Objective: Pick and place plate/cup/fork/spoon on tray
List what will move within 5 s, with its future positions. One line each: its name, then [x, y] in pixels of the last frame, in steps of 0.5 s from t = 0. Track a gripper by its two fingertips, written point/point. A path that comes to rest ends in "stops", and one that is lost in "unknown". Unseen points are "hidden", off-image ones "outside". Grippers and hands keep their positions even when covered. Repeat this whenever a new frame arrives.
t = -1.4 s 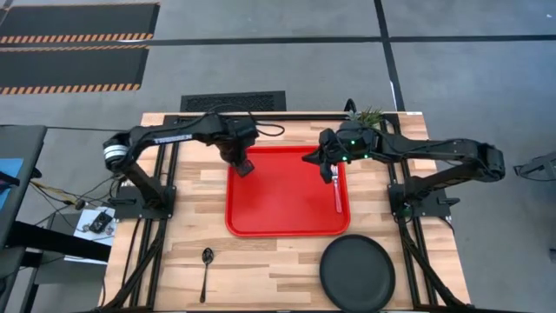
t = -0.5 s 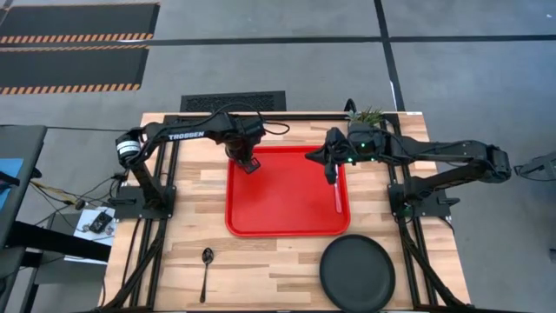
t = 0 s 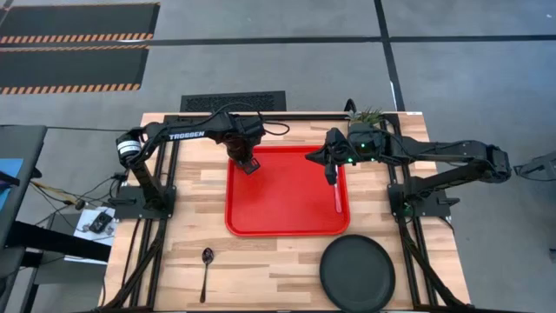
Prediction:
robot's left gripper: [244, 159]/[245, 161] [242, 159]/[245, 163] [241, 153]/[245, 157] [237, 147]/[240, 150] [245, 165]/[245, 165] [243, 176]/[243, 176] [243, 192]/[243, 192] [232, 216]/[232, 217] [233, 228]/[233, 228] [212, 245]/[213, 245] [207, 240]/[213, 246]
robot's right gripper: [307, 157]/[307, 157] [308, 159]/[308, 158] [308, 159]/[309, 157] [310, 158]/[310, 157] [308, 159]/[308, 159] [309, 171]/[310, 169] [312, 177]/[312, 177] [315, 189]/[315, 189] [315, 197]/[315, 197] stops

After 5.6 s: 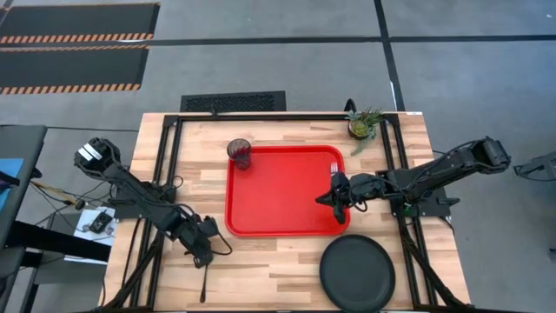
black spoon: [206, 273] [208, 276] [241, 244] [276, 222] [295, 221] [302, 218] [311, 194] [324, 187] stops
robot's left gripper: [209, 245]/[211, 252] [211, 251]/[211, 252] [234, 222]/[234, 222] [271, 198]/[271, 198] [297, 196]/[297, 196] [298, 194]/[298, 194] [290, 173]/[292, 179] [288, 178]/[290, 183] stops
robot's right gripper: [316, 201]/[316, 200] [316, 201]/[316, 200] [316, 208]/[316, 207] [308, 199]/[308, 196] [300, 202]/[300, 198] [298, 201]/[298, 200] [310, 178]/[310, 178] [323, 173]/[323, 172] [325, 176]/[326, 175] stops

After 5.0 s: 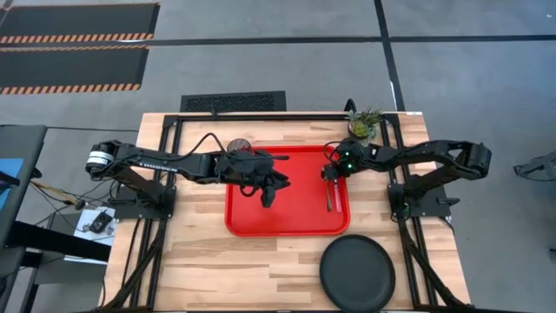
round black plate: [357, 273] [357, 273] [357, 273] [357, 273] [357, 273] [357, 273] [357, 273] [357, 273] [357, 273] [355, 269] [334, 258]
robot's left gripper: [288, 179]/[289, 183] [288, 179]/[289, 183] [286, 179]/[288, 183] [287, 186]/[288, 189] [290, 194]/[290, 194] [288, 204]/[288, 204] [278, 202]/[278, 202] [275, 203]/[275, 203] [275, 203]/[275, 203] [275, 203]/[275, 203] [261, 205]/[261, 205]
robot's right gripper: [326, 173]/[328, 173] [325, 173]/[329, 173] [322, 170]/[328, 168] [334, 181]/[336, 180] [353, 211]/[353, 211] [359, 233]/[359, 233] [378, 241]/[380, 236] [380, 243]/[383, 234] [375, 246]/[379, 238] [376, 251]/[377, 248] [373, 255]/[373, 255]

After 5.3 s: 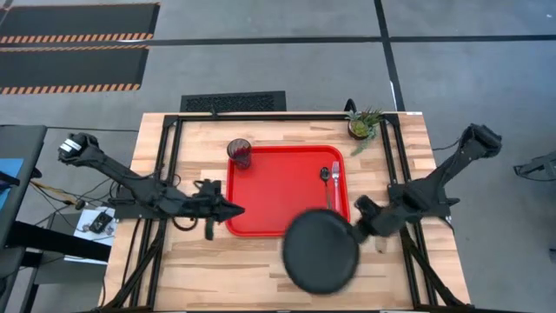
round black plate: [321, 251] [286, 200] [279, 190] stops
robot's left gripper: [245, 210]/[245, 210] [226, 204]/[226, 204] [221, 199]/[221, 199] [222, 199]/[222, 199] [222, 199]/[222, 199] [226, 190]/[226, 190] [230, 174]/[230, 174] [230, 174]/[230, 174] [221, 173]/[221, 173] stops
robot's right gripper: [348, 233]/[348, 233] [314, 193]/[315, 193] [309, 189]/[310, 189] [309, 187]/[310, 187] [310, 186]/[316, 186] [315, 175]/[317, 174] [313, 165]/[313, 165] [325, 171]/[325, 171] [340, 165]/[340, 165] [346, 168]/[346, 168] [344, 174]/[344, 172]

